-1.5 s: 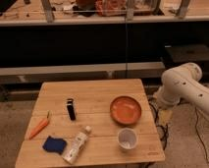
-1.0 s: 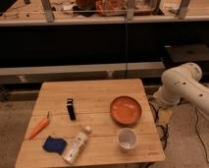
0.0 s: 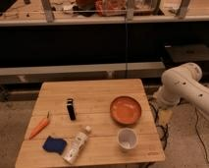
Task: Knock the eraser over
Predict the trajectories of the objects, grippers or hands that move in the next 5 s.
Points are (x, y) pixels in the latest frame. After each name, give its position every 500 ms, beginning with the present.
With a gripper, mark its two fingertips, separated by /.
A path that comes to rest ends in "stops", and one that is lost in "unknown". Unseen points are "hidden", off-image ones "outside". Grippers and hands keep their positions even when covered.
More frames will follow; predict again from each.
robot's right gripper: (160, 122)/(154, 98) (157, 119)/(151, 96) (156, 119)/(149, 95) (154, 118)/(148, 94) (152, 116)/(146, 93) (150, 115)/(144, 92) (149, 114)/(142, 91) (147, 113)/(141, 90) (146, 112)/(139, 89) (144, 111)/(138, 88) (143, 110)/(136, 88)

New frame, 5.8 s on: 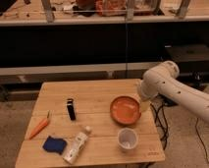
robot's right gripper: (140, 109)/(134, 87) (139, 108)/(132, 86) (137, 108)/(130, 85) (135, 107)/(128, 85) (134, 106)/(127, 84) (132, 105)/(125, 84) (131, 105)/(123, 83) (129, 104)/(121, 83) (128, 104)/(119, 83) (126, 104)/(116, 83) (122, 103)/(111, 84)

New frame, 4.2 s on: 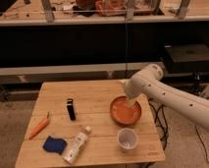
robot's right gripper: (127, 104)/(118, 83) (125, 104)/(115, 84) (121, 103)/(111, 84) (117, 103)/(105, 85) (112, 103)/(100, 86) (109, 103)/(96, 86) (106, 102)/(92, 86) (105, 101)/(90, 86) (103, 100)/(88, 87) (102, 100)/(87, 87) (101, 99)/(85, 87)

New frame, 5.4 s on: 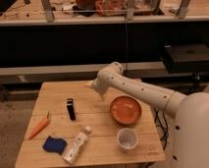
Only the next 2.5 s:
robot's right gripper: (100, 99)/(84, 87) (96, 97)/(84, 89) (91, 95)/(88, 93) (88, 94)/(86, 93) (86, 94)/(84, 93) (83, 95)/(81, 94)

